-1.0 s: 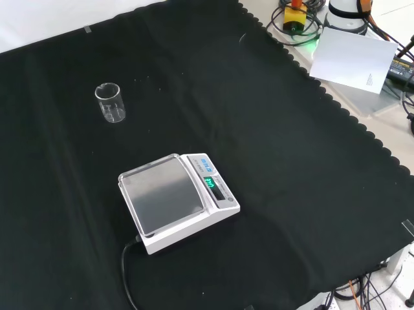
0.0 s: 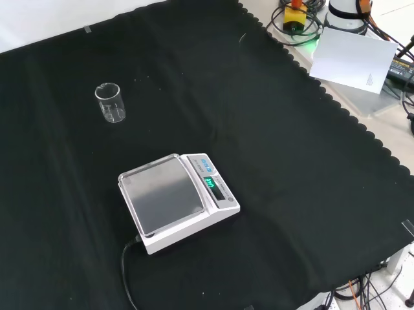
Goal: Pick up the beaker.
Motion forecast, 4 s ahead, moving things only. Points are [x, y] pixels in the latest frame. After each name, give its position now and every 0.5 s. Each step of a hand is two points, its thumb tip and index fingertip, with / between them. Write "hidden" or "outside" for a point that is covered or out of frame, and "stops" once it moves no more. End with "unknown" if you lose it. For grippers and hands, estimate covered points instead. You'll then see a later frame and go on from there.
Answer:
white five-fingered robot hand: outside outside [187, 31]/[136, 10] [182, 71]/[128, 56] [158, 96]/[105, 86] [138, 94]/[87, 84] [131, 98]/[83, 89] [127, 105]/[83, 99] [120, 111]/[90, 107]

